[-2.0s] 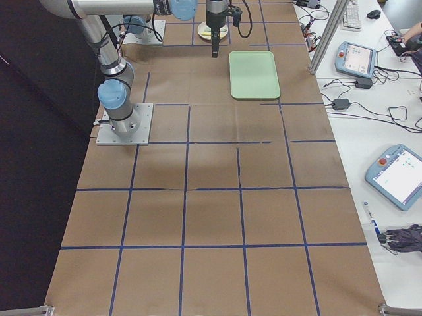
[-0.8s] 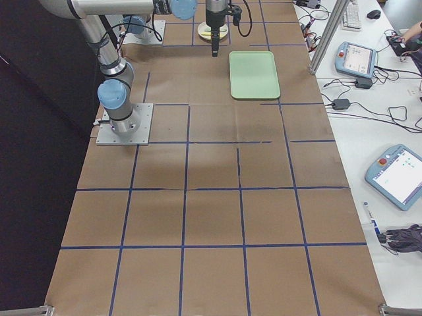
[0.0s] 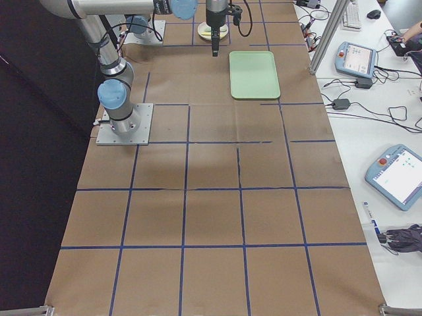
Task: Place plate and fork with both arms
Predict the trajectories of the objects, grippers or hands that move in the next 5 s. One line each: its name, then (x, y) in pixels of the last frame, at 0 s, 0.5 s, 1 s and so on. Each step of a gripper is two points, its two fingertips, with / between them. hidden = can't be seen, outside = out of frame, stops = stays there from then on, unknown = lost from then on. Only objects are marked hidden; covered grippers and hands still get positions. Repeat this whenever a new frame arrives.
white round plate: (213, 30) (213, 30) (213, 30) (213, 30) (213, 30) (213, 30) (213, 30) (213, 30) (213, 31) (215, 31) (222, 32)
yellow plastic fork: (212, 34) (212, 34) (212, 34) (212, 34) (212, 34) (212, 34) (212, 34) (212, 34) (213, 34) (215, 34) (222, 35)
pale green spoon: (215, 29) (215, 29) (215, 29) (215, 29) (215, 29) (215, 29) (215, 29) (215, 29) (215, 29) (217, 30) (224, 31)
robot's left gripper: outside outside outside/(210, 6) (215, 8)/(217, 14) (215, 13)/(217, 18) (214, 18)/(214, 22) (213, 19)/(213, 22) (213, 21)/(213, 23) (213, 23)/(213, 23) (214, 22)/(214, 22) (219, 21)/(219, 21)

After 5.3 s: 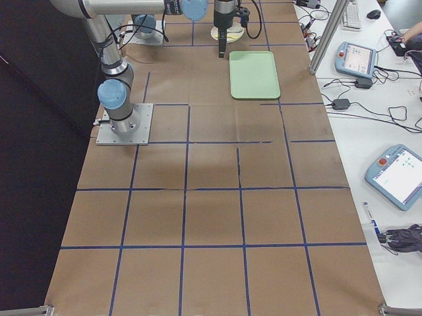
white round plate: (227, 32) (238, 44) (248, 56) (255, 63) (257, 66) stops
yellow plastic fork: (226, 36) (236, 48) (247, 61) (253, 68) (256, 71) stops
pale green spoon: (229, 31) (240, 43) (250, 56) (257, 63) (259, 66) stops
robot's left gripper: (227, 23)/(227, 23) (242, 35)/(242, 36) (251, 49)/(251, 49) (254, 54)/(254, 54) (256, 56)/(256, 56) (256, 57)/(256, 58) (253, 44)/(254, 48) (236, 7)/(236, 13) outside outside outside
robot's right gripper: (221, 44)/(221, 57) (221, 45)/(221, 57) (221, 44)/(221, 57) (221, 44)/(221, 57) (222, 44)/(222, 56) (222, 43)/(222, 56) (222, 44)/(222, 56) (224, 45)/(224, 58) (232, 46)/(232, 59) (244, 45)/(244, 57) (254, 43)/(253, 54)

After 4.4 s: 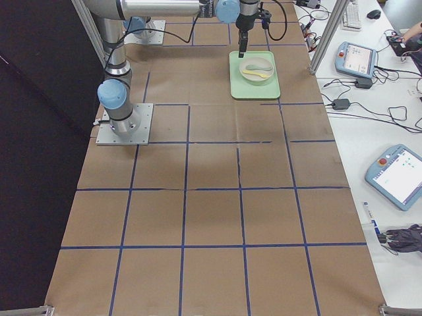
robot's right gripper: (241, 45)/(241, 57) (253, 44)/(252, 55) (256, 45)/(254, 56) (256, 56)/(255, 66) (255, 64)/(254, 73) (256, 69)/(255, 75) (256, 71)/(256, 76) (256, 72)/(255, 77) (256, 73)/(255, 77) (256, 74)/(256, 76) (258, 71)/(258, 73)

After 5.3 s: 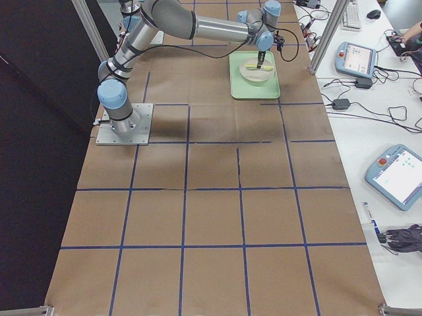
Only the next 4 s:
yellow plastic fork: (259, 66) (258, 76) (257, 85) (257, 90) stops
robot's right gripper: (259, 67)/(258, 68) (258, 69)/(258, 71) (256, 84)/(257, 86) (257, 90)/(257, 92) (259, 85)/(260, 94) (255, 72)/(256, 83) (240, 59)/(241, 71) (220, 48)/(220, 60) (216, 50)/(215, 62)

